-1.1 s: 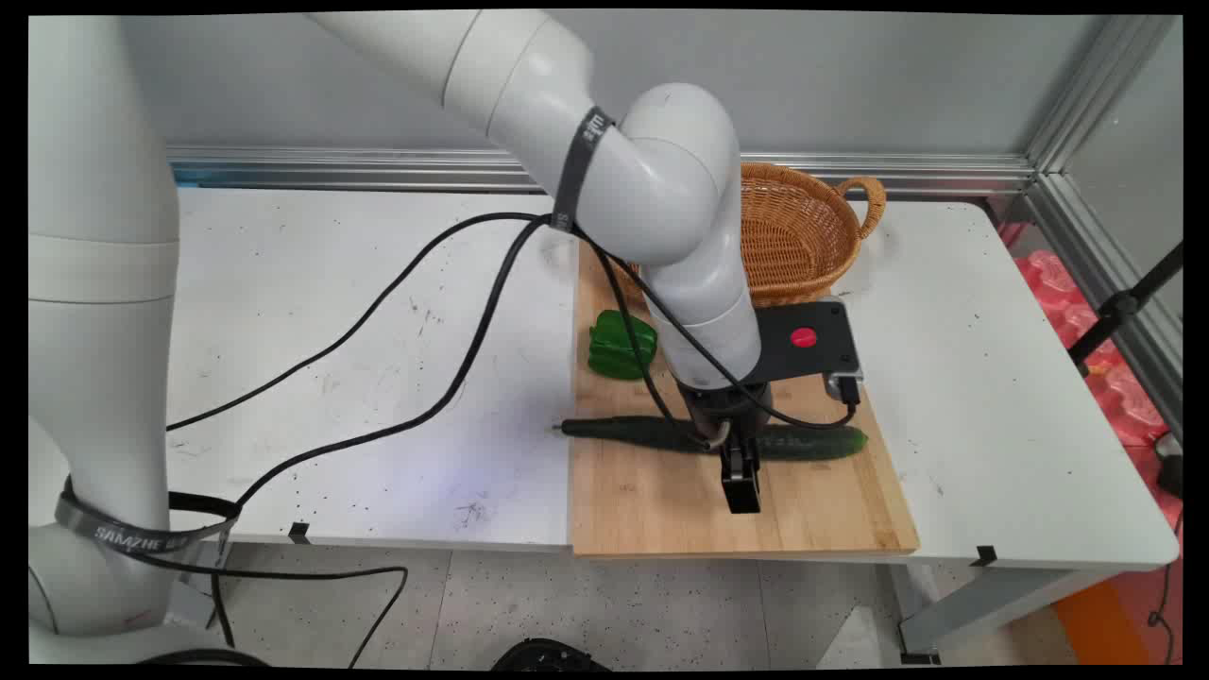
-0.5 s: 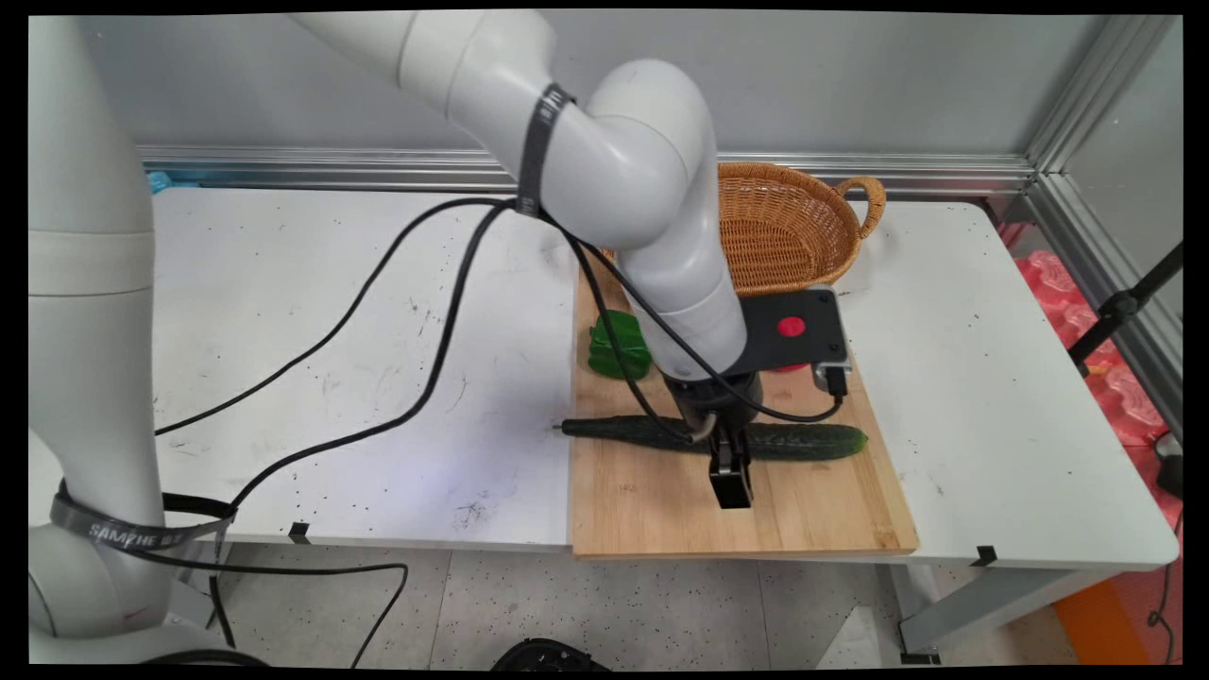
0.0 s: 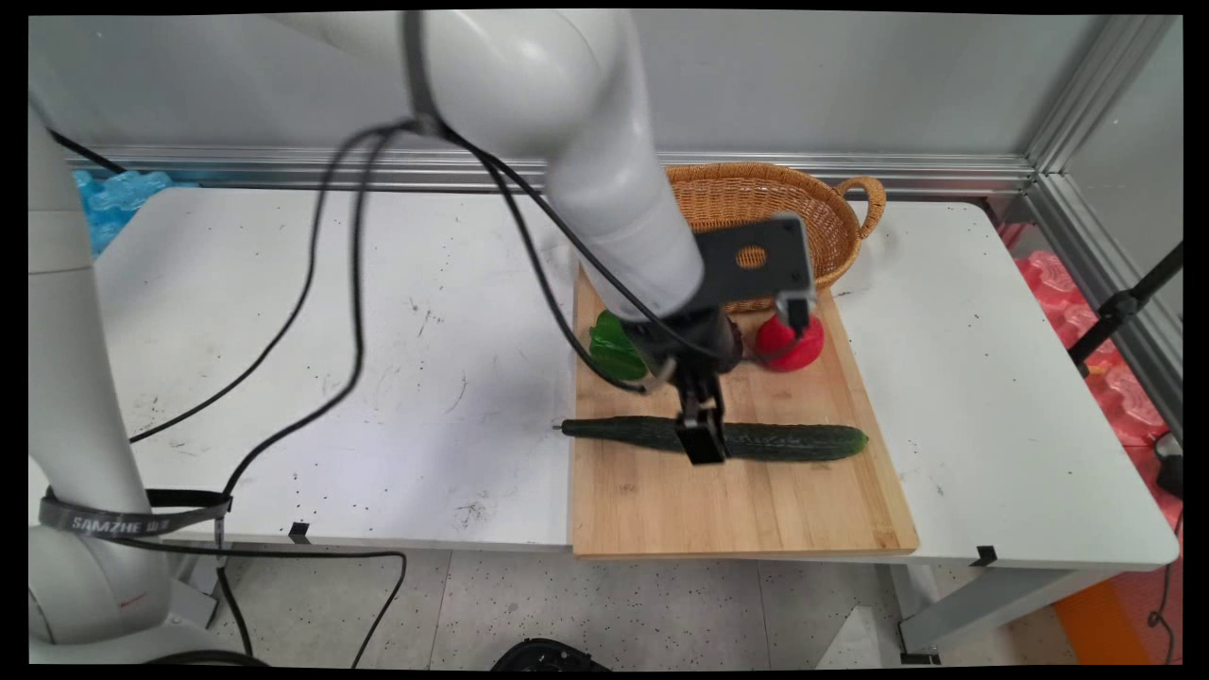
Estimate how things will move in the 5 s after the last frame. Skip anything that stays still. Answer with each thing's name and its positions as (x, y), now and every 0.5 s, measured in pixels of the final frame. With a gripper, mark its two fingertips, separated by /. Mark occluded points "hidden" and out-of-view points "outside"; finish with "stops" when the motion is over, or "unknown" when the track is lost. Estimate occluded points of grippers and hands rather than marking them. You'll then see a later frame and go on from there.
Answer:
yellow potato: hidden (682, 276) (682, 276) (682, 276) (682, 276) (682, 276) (682, 276) (682, 275) (684, 271) (694, 248) (705, 201)
robot gripper: (712, 450)/(705, 376) (673, 370)/(671, 293) (635, 272)/(631, 198) (620, 218)/(623, 152) (631, 227)/(638, 166) (649, 250)/(658, 200) (665, 269)/(677, 222) (674, 281)/(685, 239) (677, 286)/(687, 252) (690, 263)/(696, 230) (705, 218)/(705, 181)

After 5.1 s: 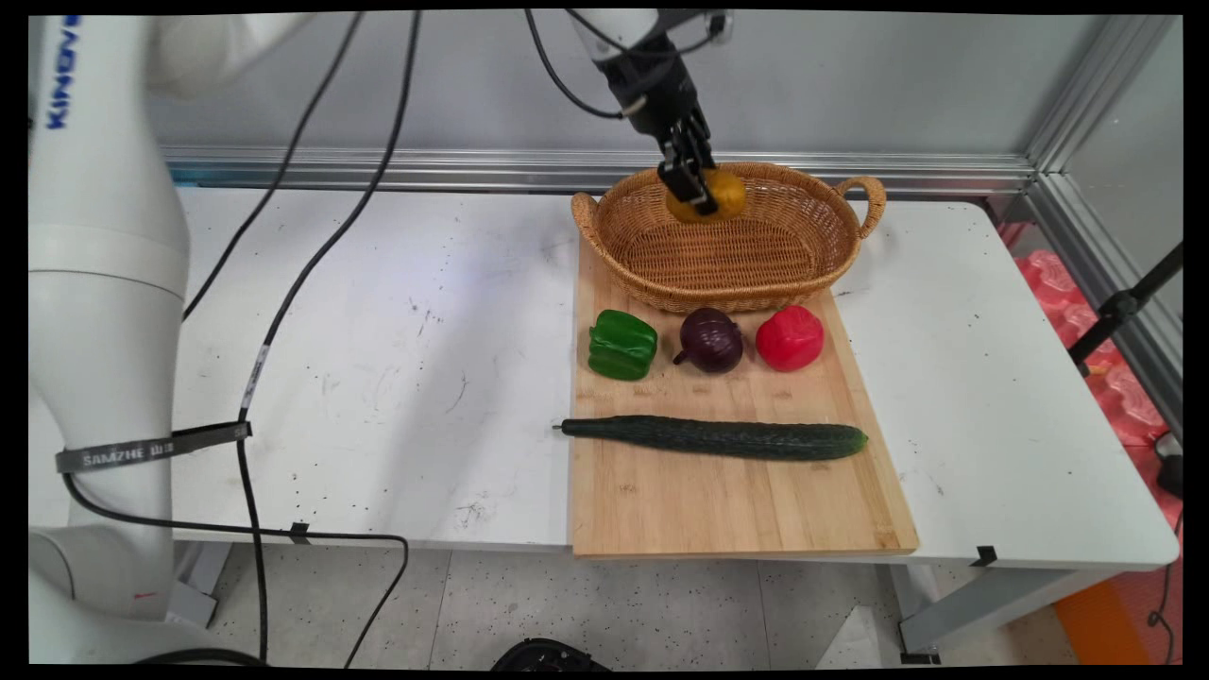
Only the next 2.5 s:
yellow potato: (707, 195) (692, 187) (645, 236) (598, 296) (586, 378) (589, 444)
robot gripper: (707, 212)/(707, 174) (692, 204)/(691, 165) (642, 257)/(645, 210) (592, 319)/(600, 266) (580, 402)/(590, 344) (584, 468)/(597, 412)

